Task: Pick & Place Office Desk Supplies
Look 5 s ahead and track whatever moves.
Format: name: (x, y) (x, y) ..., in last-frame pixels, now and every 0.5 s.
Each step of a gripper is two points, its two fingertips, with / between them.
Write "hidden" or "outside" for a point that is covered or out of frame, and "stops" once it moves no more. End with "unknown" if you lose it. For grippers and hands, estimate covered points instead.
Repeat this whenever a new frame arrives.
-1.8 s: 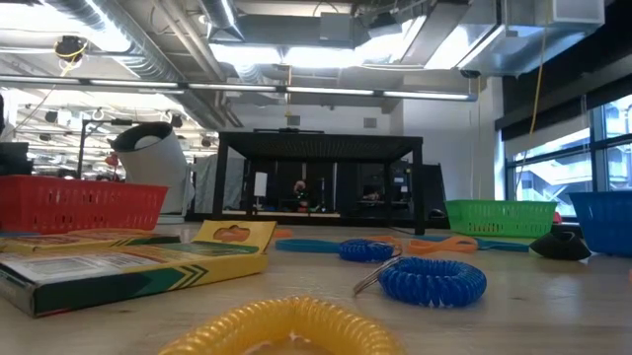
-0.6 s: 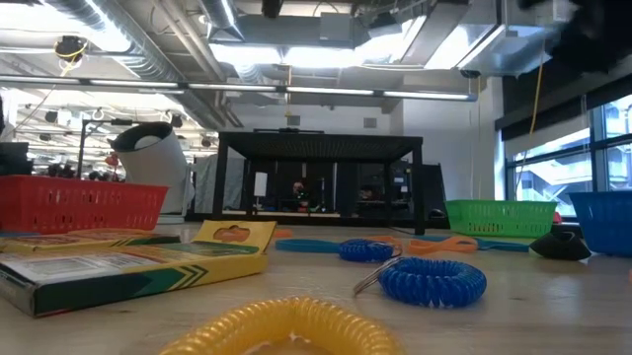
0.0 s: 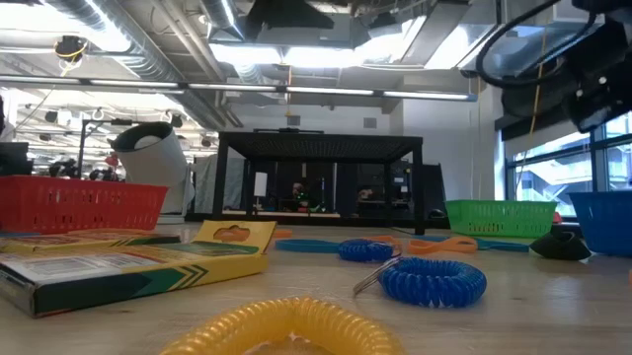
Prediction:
black wristband: (560, 246) (560, 246) (560, 246) (560, 246) (560, 246) (565, 245) (506, 174) (488, 81) (486, 6) hidden hidden
robot's left gripper: (334, 25)/(347, 6) (328, 35)/(341, 18) (328, 35)/(341, 18) (329, 26)/(342, 5) (327, 23)/(340, 1) (325, 25)/(338, 3) (325, 19)/outside (324, 25)/(337, 5) stops
robot's right gripper: outside outside (605, 116)/(595, 132) (569, 133)/(529, 140) (585, 246)/(531, 237) (575, 262)/(549, 256) (514, 191)/(510, 191) outside outside outside outside

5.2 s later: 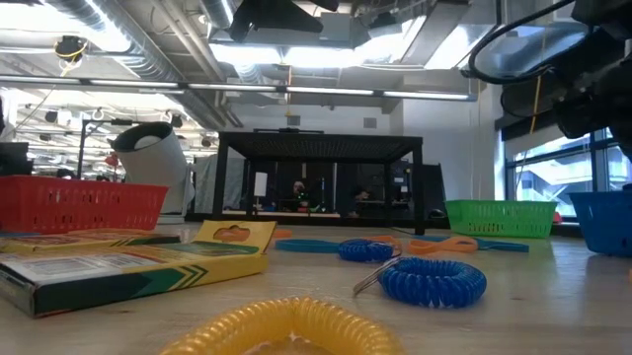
robot's left gripper: (323, 29)/(337, 10) (323, 29)/(337, 10) (313, 48)/(325, 29) (282, 114)/(285, 101) (356, 182)/(353, 177) (366, 262)/(354, 270) (329, 280)/(328, 282) (415, 61)/(416, 58) outside outside outside
robot's right gripper: outside outside (630, 165)/outside (551, 96)/(556, 120) (498, 71)/(509, 98) (492, 54)/(499, 85) (493, 55)/(500, 86) (477, 45)/(476, 70) outside outside outside

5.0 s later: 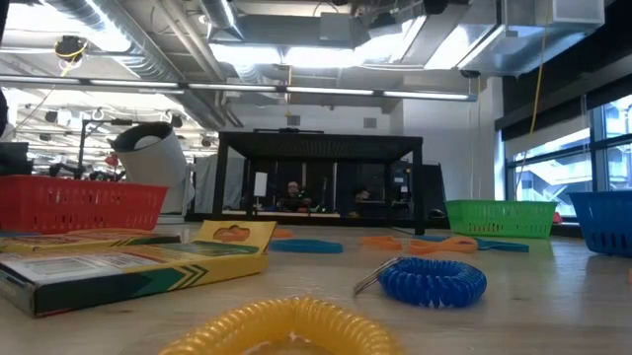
blue coil keychain: hidden hidden hidden (466, 73) (491, 131) (491, 174) (484, 189) hidden hidden hidden hidden
robot's right gripper: outside outside outside (458, 58)/(458, 61) (497, 144)/(500, 144) (494, 182)/(497, 182) (488, 206)/(492, 205) (487, 208)/(494, 207) (478, 200)/(498, 197) (462, 135)/(477, 140) (444, 73)/(448, 84)

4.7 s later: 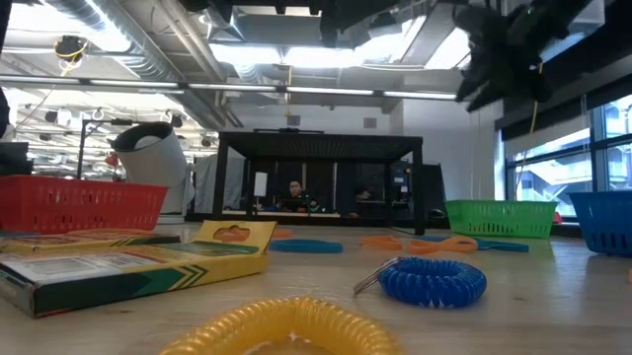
blue silicone wristband: (496, 245) (496, 245) (496, 245) (496, 245) (495, 231) (494, 217) (477, 170) (424, 24) (478, 18) (511, 15) hidden
robot's right gripper: (455, 101)/(465, 111) (465, 99)/(468, 109) (484, 183)/(490, 193) (498, 221)/(498, 227) (507, 256)/(501, 253) (505, 256)/(505, 255) (485, 181)/(485, 181) outside/(396, 0) outside outside outside

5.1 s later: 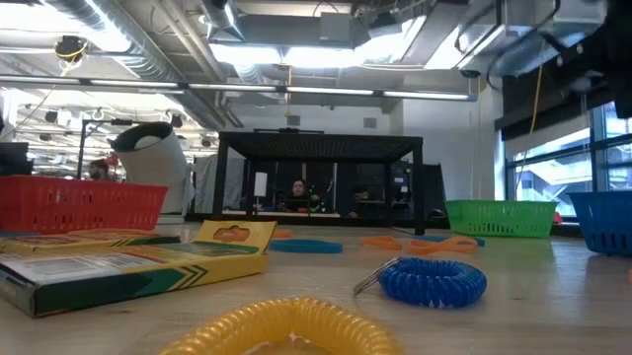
blue silicone wristband: (12, 235) (12, 235) (12, 235) (12, 235) (12, 235) (12, 235) (12, 235) (53, 196) (121, 132) hidden hidden
robot's left gripper: outside outside outside (249, 43)/(260, 12) (17, 112)/(28, 89) outside outside outside (54, 167)/(55, 167) (287, 19)/(288, 18) outside
robot's right gripper: outside outside outside outside outside (630, 186)/outside (628, 185)/(630, 189) (618, 185)/(621, 189) (576, 140)/(579, 151) (452, 8)/(455, 36) outside

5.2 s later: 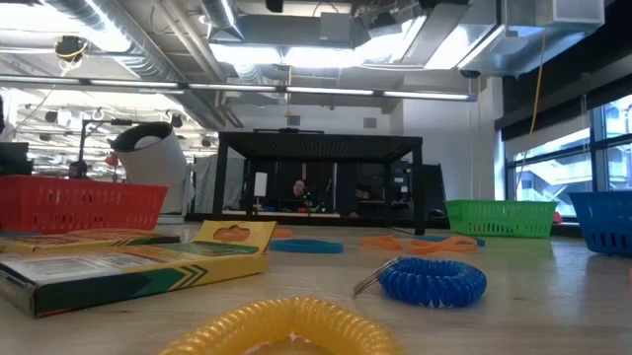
robot's left gripper: outside outside outside outside (334, 19)/outside (322, 49)/(336, 29) (305, 79)/(320, 59) (239, 122)/(247, 106) (220, 168)/(221, 164) (207, 243)/(221, 250) (212, 250)/(216, 252)
robot's right gripper: outside outside outside outside (467, 38)/(467, 38) outside outside outside outside outside outside

